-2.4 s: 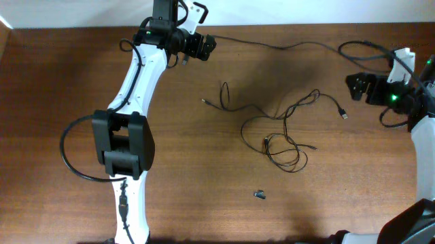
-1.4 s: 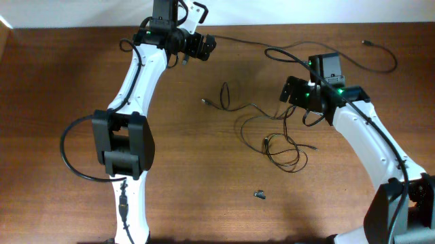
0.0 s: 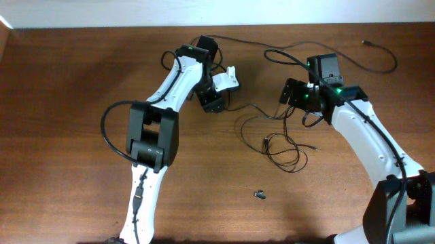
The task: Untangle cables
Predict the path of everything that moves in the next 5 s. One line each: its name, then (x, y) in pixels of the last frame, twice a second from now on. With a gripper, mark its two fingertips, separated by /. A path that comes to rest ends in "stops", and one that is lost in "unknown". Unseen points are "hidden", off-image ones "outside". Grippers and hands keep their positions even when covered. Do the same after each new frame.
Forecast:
thin black cable: (271, 117) (270, 106) (258, 92) (238, 82) (221, 79) (178, 91) (166, 104) (156, 112) (149, 114) (145, 111) (141, 108)
robot's left gripper: (215, 99)/(221, 112) (210, 100)/(210, 100) (188, 52)/(188, 52) (154, 5)/(154, 5) outside outside (104, 9)/(104, 9) (77, 36)/(77, 36) (78, 43)/(78, 43) (80, 42)/(80, 42) (78, 48)/(78, 48)
robot's right gripper: (284, 93)/(314, 103) (284, 93)/(314, 103) (293, 95)/(323, 108) (295, 94)/(325, 108) (284, 89)/(313, 101) (276, 86)/(305, 96) (214, 104)/(241, 103) (187, 116)/(210, 112) (188, 125)/(207, 122) (196, 128)/(210, 128) (184, 121)/(204, 121)

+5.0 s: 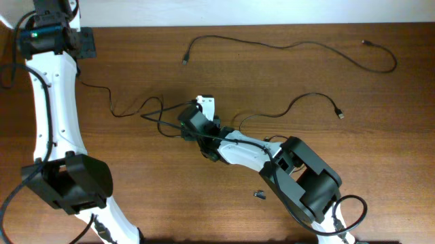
thin black cable: (141, 108) (141, 108) (139, 108) (139, 108) (139, 108) (182, 100) (236, 89) (290, 96) (303, 94) (299, 85) (298, 81)
robot's left gripper: (78, 48)/(78, 48) (83, 58)/(83, 58) (87, 57)/(87, 57) (87, 57)/(87, 57) (87, 57)/(87, 57) (90, 60)/(90, 60) (137, 53)/(137, 53) (188, 83)/(188, 83) (191, 67)/(191, 67) (191, 54)/(191, 54) (184, 61)/(184, 61)
robot's right gripper: (184, 121)/(204, 121) (174, 134)/(191, 135) (181, 129)/(182, 129) (175, 115)/(189, 124) (182, 113)/(189, 122) (198, 107)/(199, 107) (329, 68)/(329, 68) (427, 93)/(427, 93) outside (423, 97)/(423, 97) (428, 89)/(428, 89)

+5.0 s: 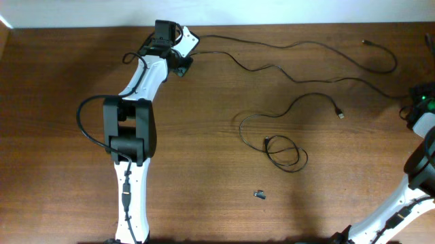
black cable with USB plug: (283, 137) (283, 137) (283, 137) (283, 137) (283, 137) (283, 137) (282, 137) (281, 138) (260, 134) (236, 129) (239, 135)
robot's left gripper: (184, 61)/(184, 61) (173, 53)/(194, 69) (170, 57)/(192, 73) (181, 58)/(205, 81) (213, 81)/(232, 103) (237, 108)/(251, 131) (234, 108)/(253, 129) (247, 127)/(247, 127) (225, 75)/(225, 75) (230, 86)/(230, 86) (245, 95)/(245, 95)
robot's right gripper: (428, 89)/(428, 89) (423, 74)/(433, 100) outside (351, 74)/(372, 93) (309, 89)/(336, 105) (308, 86)/(334, 103) (308, 87)/(334, 104) (308, 87)/(334, 104) (294, 80)/(313, 102) (255, 66)/(261, 98) (244, 58)/(246, 92)

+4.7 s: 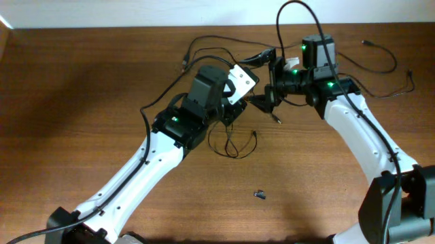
black cable with USB plug: (237, 132) (241, 138) (245, 141) (243, 146) (244, 148) (248, 154) (249, 156) (242, 147) (272, 144) (304, 155) (305, 155)
robot's left gripper: (237, 90)/(237, 90) (255, 102)/(255, 102) (251, 118)/(251, 118) (232, 118)/(232, 118) (245, 124)/(245, 124) (258, 139)/(258, 139) (256, 142)/(256, 142) (217, 121)/(219, 123) (211, 110)/(236, 131) (228, 124)/(249, 146) (239, 150)/(263, 154)
robot's right gripper: (240, 63)/(244, 96) (252, 41)/(250, 76) (276, 36)/(272, 69) (251, 89)/(261, 112) (246, 89)/(251, 101) (253, 86)/(255, 92) (260, 89)/(260, 89) (274, 70)/(274, 70) (371, 87)/(371, 87) (423, 106)/(423, 106) (422, 107)/(422, 107)

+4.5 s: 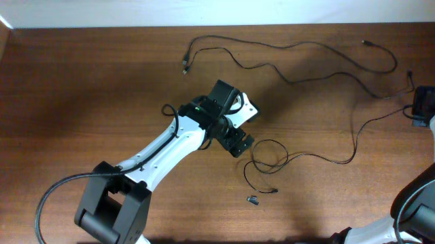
black cable with USB plug: (304, 155) (305, 155) (306, 156) (301, 148) (294, 135) (286, 115) (278, 95) (280, 94) (284, 96) (287, 98) (287, 98)
robot's left gripper: (228, 124)/(249, 146) (239, 150)/(263, 154) (237, 193)/(266, 178) (253, 190)/(253, 190) (193, 142)/(193, 142) (156, 111)/(156, 111) (140, 72)/(140, 72) (149, 79)/(153, 77) (140, 87)/(166, 74) (118, 77)/(154, 70) (118, 77)/(154, 71)
robot's right gripper: (423, 106)/(423, 106) (422, 107)/(422, 107) (422, 108)/(422, 108) (421, 108)/(421, 108) (434, 112)/(434, 113) (429, 116)/(429, 116) outside outside outside (396, 52)/(428, 75) (379, 53)/(411, 73)

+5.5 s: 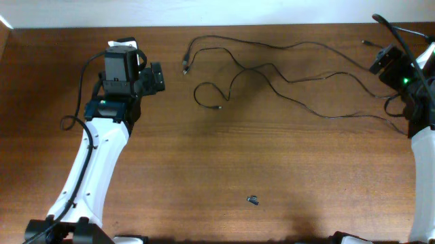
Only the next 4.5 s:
robot's left gripper: (118, 77)/(154, 71) (118, 77)/(154, 71) (118, 77)/(154, 71) (118, 77)/(154, 71) (118, 77)/(154, 71) (118, 77)/(154, 71) (121, 103)/(157, 97) (98, 146)/(135, 137) (110, 153)/(146, 148) (111, 153)/(147, 148)

